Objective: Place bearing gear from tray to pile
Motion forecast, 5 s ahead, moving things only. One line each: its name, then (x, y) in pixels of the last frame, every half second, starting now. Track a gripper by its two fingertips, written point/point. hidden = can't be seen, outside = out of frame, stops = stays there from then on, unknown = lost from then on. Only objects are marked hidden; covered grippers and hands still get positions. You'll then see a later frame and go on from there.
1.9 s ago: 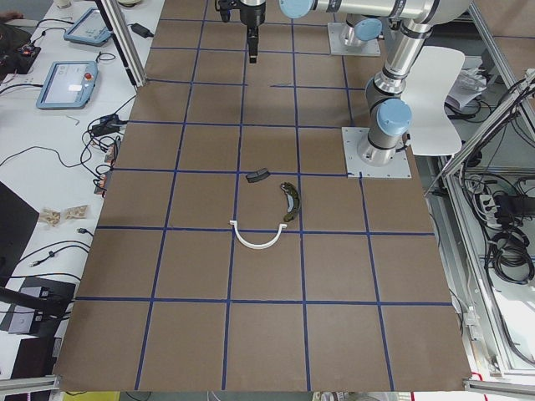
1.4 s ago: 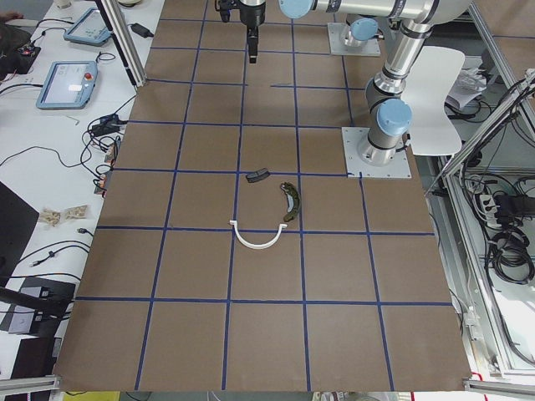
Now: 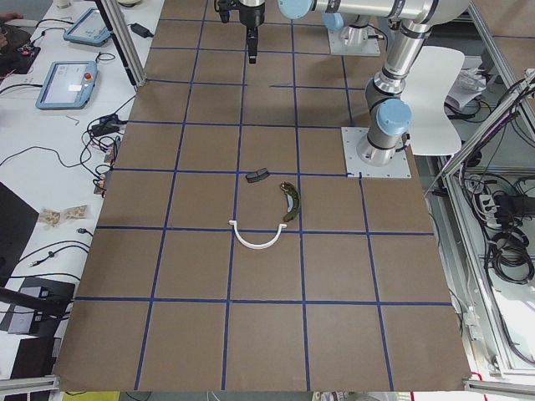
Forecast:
robot's right gripper: outside outside outside outside outside outside outside (252, 8)/(255, 6) (245, 46)/(249, 45) (245, 72)/(248, 70) (242, 71)/(249, 68)

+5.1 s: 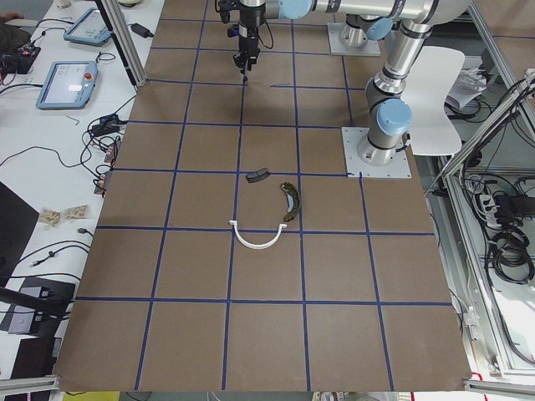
small black bearing gear: (244, 79) (244, 79) (244, 79) (244, 79) (244, 79) (244, 79) (244, 79) (241, 78) (239, 77) (237, 92) (236, 123)
robot's left gripper: (254, 64)/(253, 47) (253, 63)/(252, 46) (247, 61)/(245, 45) (242, 63)/(239, 48) (245, 69)/(242, 56) (246, 76)/(243, 64) (245, 83)/(243, 71) (246, 83)/(244, 76) (243, 80)/(242, 76) (233, 82)/(233, 78) (229, 114)/(230, 110)
robot's right gripper: (239, 69)/(249, 65) (233, 33)/(245, 26) outside outside outside outside outside outside outside outside (243, 12)/(246, 9)

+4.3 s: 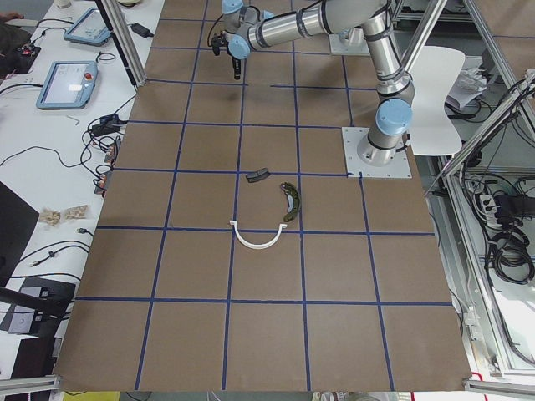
small black bearing gear: (237, 77) (237, 108) (236, 139) (239, 168) (251, 188) stops
small black bearing gear: hidden hidden hidden (240, 62) (240, 80) (240, 80) hidden hidden hidden (240, 80) (240, 80)
robot's left gripper: (238, 79)/(237, 76) (229, 94)/(229, 91) (233, 137)/(233, 133) (239, 175)/(240, 170) (252, 190)/(252, 185) (244, 189)/(244, 174) (224, 138)/(225, 123) (228, 102)/(228, 89) (234, 89)/(234, 76) (241, 87)/(240, 75) (243, 86)/(242, 76)
robot's right gripper: outside outside (242, 30)/(246, 28) (239, 67)/(242, 64) (237, 76)/(241, 74) (228, 55)/(239, 46) (236, 8)/outside outside outside stops

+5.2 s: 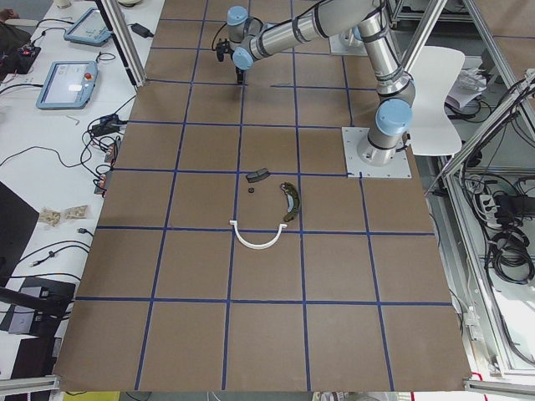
small black bearing gear: (240, 80) (239, 81) (238, 81) (237, 87) (234, 110) (232, 133) (232, 157) (239, 181) (245, 198) (247, 199) (249, 200)
robot's left gripper: (241, 83)/(240, 75) (240, 85)/(240, 77) (239, 84)/(239, 80) (235, 85)/(235, 82) (228, 100)/(229, 96) (226, 132)/(227, 127) (233, 164)/(235, 159) (242, 195)/(243, 190) (246, 200)/(247, 195) (248, 201)/(248, 195) (244, 200)/(247, 181)

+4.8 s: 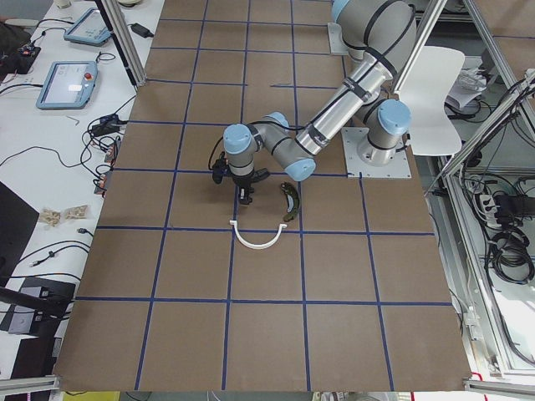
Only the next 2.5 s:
robot's left gripper: (246, 204)/(248, 188) (238, 180)/(241, 162) (237, 122)/(239, 106) (247, 72)/(249, 57) (255, 65)/(255, 48) (255, 66)/(255, 48)

